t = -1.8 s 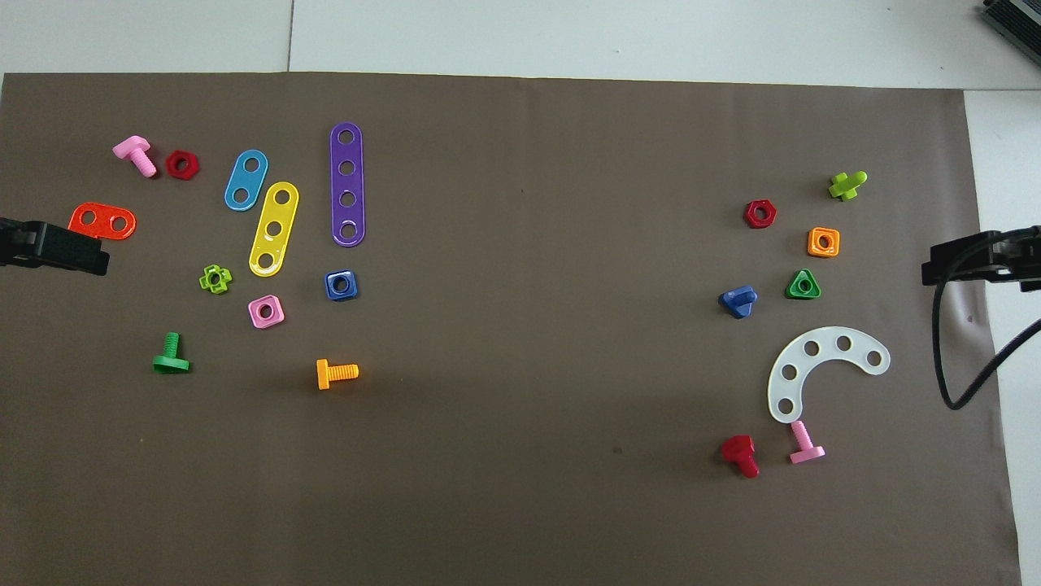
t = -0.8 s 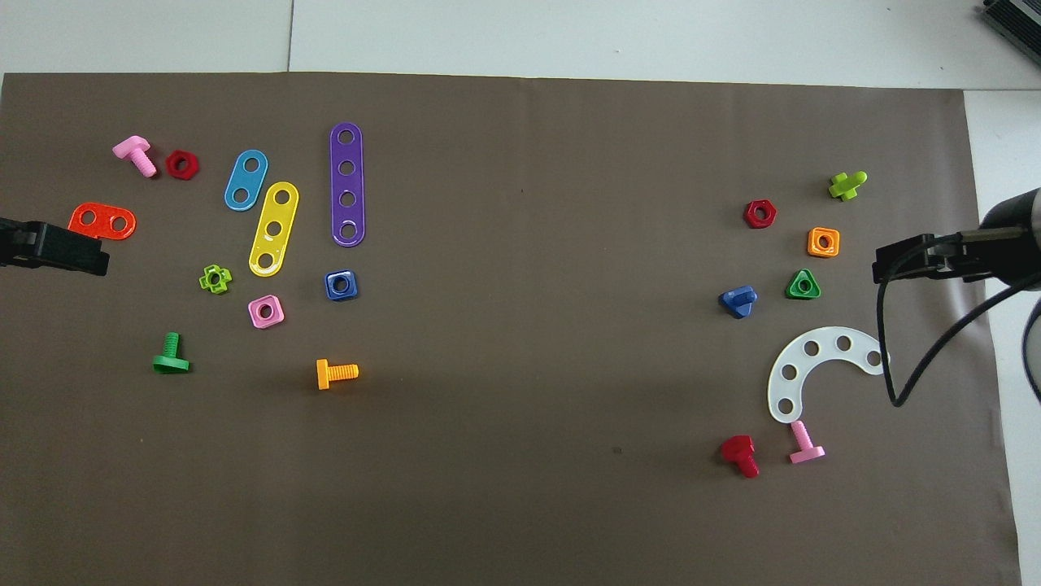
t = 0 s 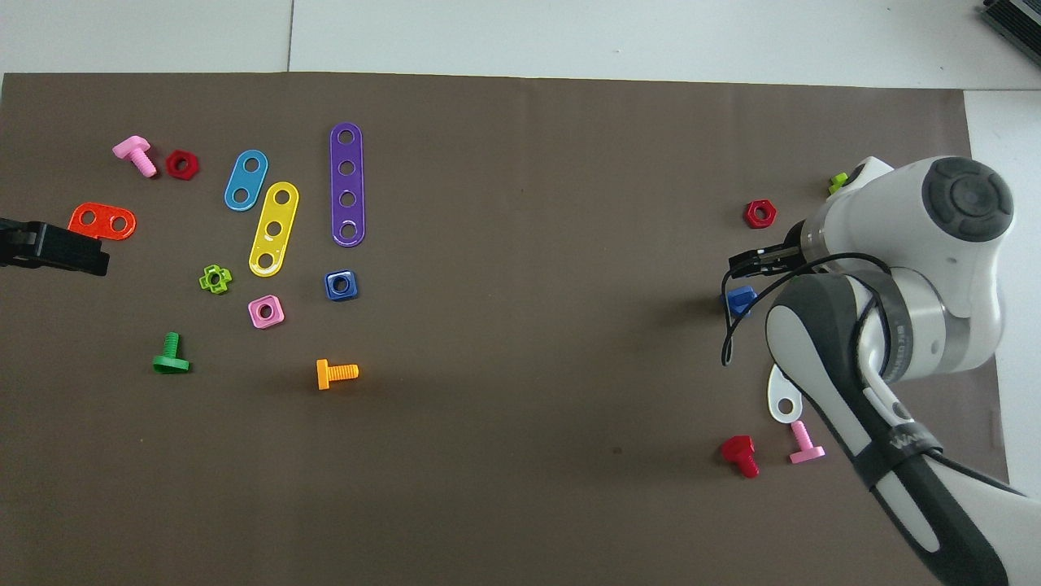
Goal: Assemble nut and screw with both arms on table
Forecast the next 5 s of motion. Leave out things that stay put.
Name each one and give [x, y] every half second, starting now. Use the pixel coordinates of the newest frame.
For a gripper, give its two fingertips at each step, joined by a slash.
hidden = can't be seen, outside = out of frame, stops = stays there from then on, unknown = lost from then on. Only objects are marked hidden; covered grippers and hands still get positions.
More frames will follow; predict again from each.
blue triangular-head screw: [738, 301] [738, 301] [738, 301] [738, 301] [738, 301] [738, 301] [733, 288] [644, 282] hidden hidden hidden
robot's right gripper: [791, 274]/[734, 284] [774, 296]/[727, 306] [767, 299]/[729, 306] [757, 300]/[732, 304] [754, 298]/[729, 302] [747, 299]/[736, 301] [745, 281]/[733, 282] [653, 274]/[640, 275] [542, 305]/[529, 305] [527, 326]/[515, 326] [526, 326]/[515, 326]

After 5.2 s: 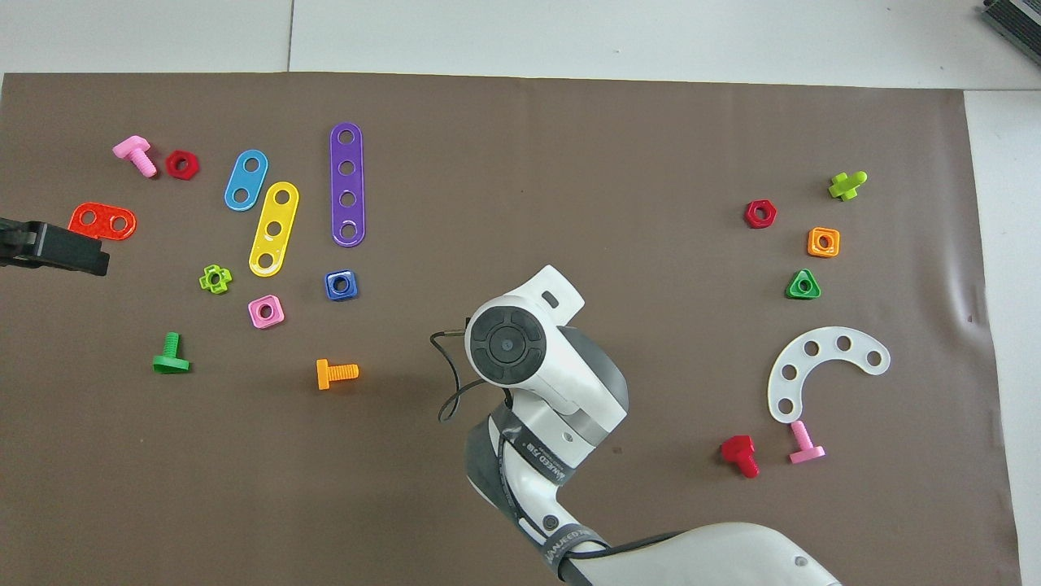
blue square nut: [340, 285] [340, 285] [340, 285] [340, 285] [340, 285] [340, 285] [340, 285] [340, 285] [342, 285] [387, 286] [432, 287]
robot's left gripper: [98, 264]/[5, 256] [98, 264]/[5, 256] [98, 265]/[5, 257] [121, 260]/[29, 253] [208, 252]/[127, 246] [311, 253]/[245, 250] [352, 261]/[294, 260] [365, 267]/[311, 268] [355, 275]/[322, 278] [352, 265]/[323, 268] [411, 250]/[380, 252]
robot's right gripper: [533, 325]/[507, 325] [594, 281]/[532, 271] [745, 246]/[675, 232] [925, 265]/[842, 249] [1000, 271]/[907, 255] [998, 280]/[907, 271] stops

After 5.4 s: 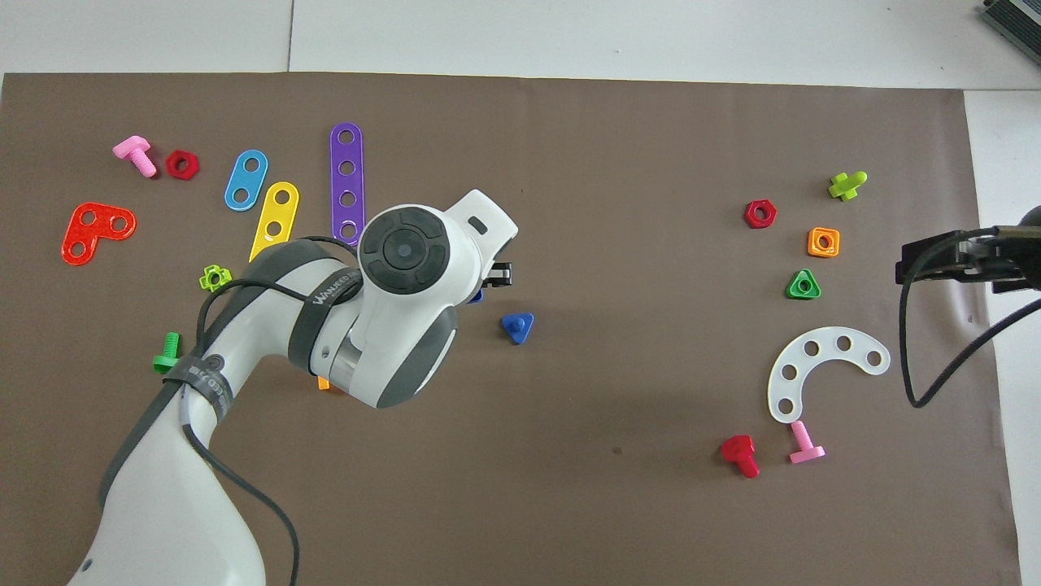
blue square nut: [468, 288] hidden hidden hidden hidden hidden hidden hidden [516, 327] stops
robot's left gripper: [488, 282]/[457, 283] [521, 301]/[491, 301] [526, 300]/[497, 300] [533, 310]/[503, 309] [535, 317]/[505, 317] [536, 318]/[507, 318] [534, 315]/[505, 316] [531, 317]/[502, 317] [542, 310]/[483, 311] [467, 288]/[403, 288] [329, 259]/[261, 251]

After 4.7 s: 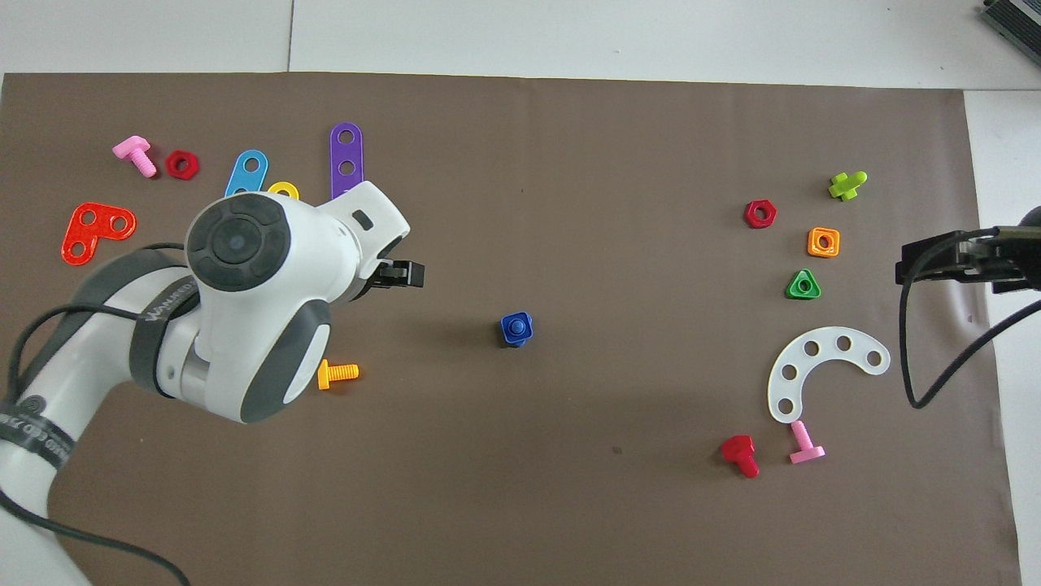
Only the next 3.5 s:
robot's left gripper: [404, 275]/[338, 272] [265, 258]/[194, 247] [149, 237]/[66, 228] [93, 238]/outside [92, 244]/outside [97, 257]/[3, 247] [101, 260]/[7, 249] [107, 268]/[14, 257]

